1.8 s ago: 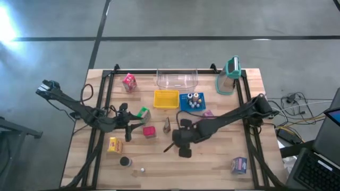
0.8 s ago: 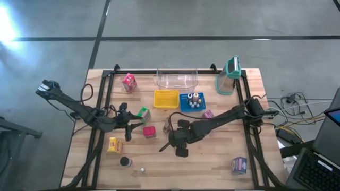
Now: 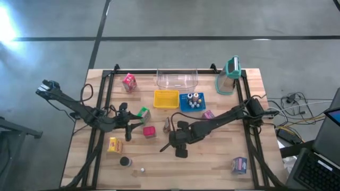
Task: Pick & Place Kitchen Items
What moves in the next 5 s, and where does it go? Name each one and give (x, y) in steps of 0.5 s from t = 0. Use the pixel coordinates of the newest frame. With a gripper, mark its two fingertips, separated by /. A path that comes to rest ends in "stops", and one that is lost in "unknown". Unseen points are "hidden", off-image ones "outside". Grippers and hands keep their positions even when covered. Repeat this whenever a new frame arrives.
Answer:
robot's right gripper: (175, 144)/(176, 139) (175, 144)/(175, 139) (175, 143)/(175, 141) (177, 141)/(177, 139) (179, 129)/(179, 127) (180, 107)/(181, 106) (181, 102)/(182, 101) (185, 101)/(186, 100) (184, 103)/(185, 101) (184, 104)/(184, 103) (180, 109)/(181, 107)

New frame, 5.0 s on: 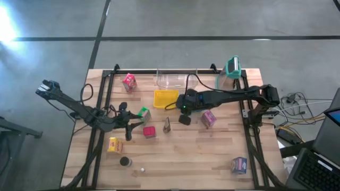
blue plastic basket: (192, 102) (192, 102) (192, 102) (192, 102) (192, 103) (192, 105) (192, 108) (191, 111) stops
robot's left gripper: (143, 117)/(144, 122) (143, 116)/(144, 121) (143, 116)/(144, 121) (143, 116)/(144, 121) (143, 115)/(144, 120) (143, 115)/(144, 121) (143, 115)/(144, 121) (141, 108)/(143, 113) stops
robot's right gripper: (180, 109)/(181, 107) (185, 112)/(185, 110) (186, 112)/(186, 108) (185, 113)/(185, 108) (185, 115)/(185, 110) (185, 118)/(185, 113) (187, 123)/(186, 118) (189, 129)/(188, 124) (186, 124)/(185, 119) (190, 120)/(188, 115) (188, 122)/(185, 116)

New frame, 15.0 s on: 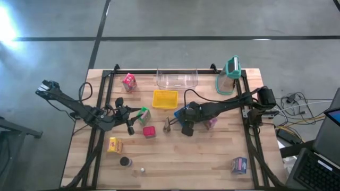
robot's right gripper: (183, 122)/(185, 119) (182, 122)/(183, 118) (183, 122)/(184, 118) (183, 121)/(184, 119) (183, 120)/(183, 120) (182, 123)/(183, 121) (186, 117)/(188, 113) (186, 112)/(188, 107) (184, 110)/(186, 106) (184, 110)/(185, 107) (184, 109)/(184, 108)

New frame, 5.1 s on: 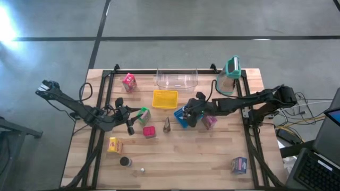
gray thread spool: (185, 111) (197, 120) (209, 133) (214, 139) stops
robot's right gripper: (184, 108)/(184, 108) (194, 112)/(194, 111) (213, 135)/(213, 134) (216, 137)/(216, 137) (216, 140)/(216, 135) (215, 137)/(215, 132) (210, 119)/(210, 115) (201, 107)/(201, 105) (189, 109)/(189, 106) (186, 116)/(184, 111) (184, 121)/(183, 116)

